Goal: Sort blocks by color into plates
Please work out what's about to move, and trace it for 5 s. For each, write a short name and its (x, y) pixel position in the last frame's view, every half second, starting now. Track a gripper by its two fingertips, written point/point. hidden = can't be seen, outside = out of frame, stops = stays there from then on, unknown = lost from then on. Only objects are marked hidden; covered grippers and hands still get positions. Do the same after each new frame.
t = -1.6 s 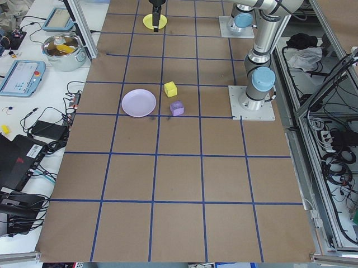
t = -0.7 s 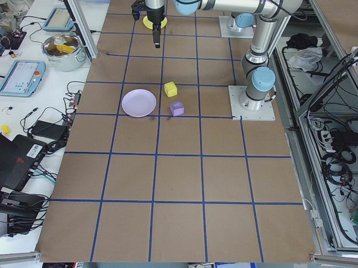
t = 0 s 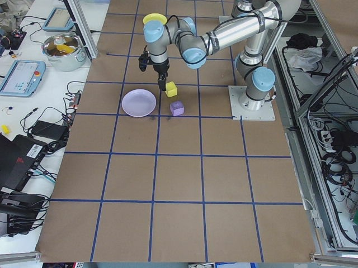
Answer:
purple block: (177, 108) (177, 108) (177, 108) (177, 108) (177, 108) (177, 109) (177, 108) (177, 108) (167, 102) (155, 95) (150, 98)
left gripper: (163, 90)/(162, 83) (168, 99)/(167, 91) (173, 107)/(171, 99) (175, 112)/(173, 104) (175, 114)/(173, 106) (178, 115)/(176, 106) (178, 114)/(176, 105) (177, 111)/(176, 104) (166, 104)/(166, 98) (153, 97)/(154, 91) (148, 101)/(149, 95)

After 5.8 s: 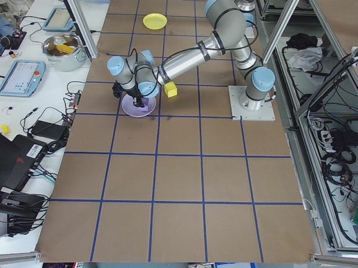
yellow block: (171, 89) (171, 89) (171, 89) (171, 89) (171, 89) (171, 89) (171, 89) (171, 89) (171, 89) (171, 73) (172, 61)
left gripper: (140, 107)/(141, 100) (140, 107)/(141, 99) (140, 107)/(141, 98) (147, 96)/(147, 88) (154, 85)/(152, 78) (165, 89)/(162, 81) (170, 91)/(168, 84) (171, 91)/(169, 85) (172, 91)/(169, 85) (171, 75)/(170, 70) (172, 62)/(171, 57)

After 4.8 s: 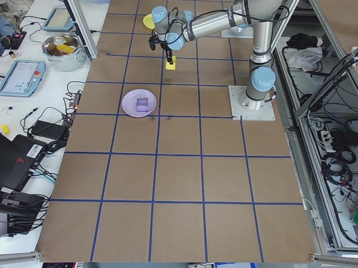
yellow block: (171, 63) (175, 56) (176, 49) (178, 42) (178, 42) (178, 46) stops
left gripper: (171, 64)/(170, 59) (175, 57)/(174, 52) (176, 50)/(176, 45) (178, 43)/(178, 38) (178, 43)/(178, 39) (179, 47)/(178, 43) (178, 49)/(177, 44) (175, 49)/(175, 43) (170, 48)/(170, 42) (165, 47)/(165, 41) (163, 38)/(163, 32)

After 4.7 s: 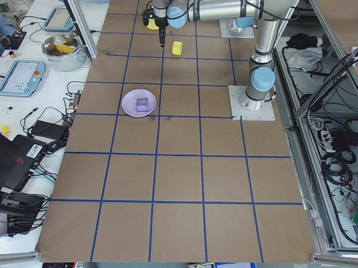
yellow block: (177, 48) (177, 48) (177, 48) (177, 48) (177, 48) (177, 48) (175, 44) (166, 31) (158, 18) (154, 12) (155, 13)
left gripper: (162, 47)/(162, 41) (164, 31)/(164, 25) (165, 30)/(165, 24) (167, 30)/(167, 24) (166, 30)/(166, 24) (165, 31)/(165, 25) stops
right gripper: outside (171, 20)/(170, 15) (172, 31)/(170, 25) (173, 41)/(171, 36) (174, 47)/(172, 42) (177, 49)/(174, 43) (176, 47)/(174, 41) (167, 33)/(166, 28) (159, 20)/(158, 15) (155, 14)/(155, 10) (155, 15)/(155, 11)

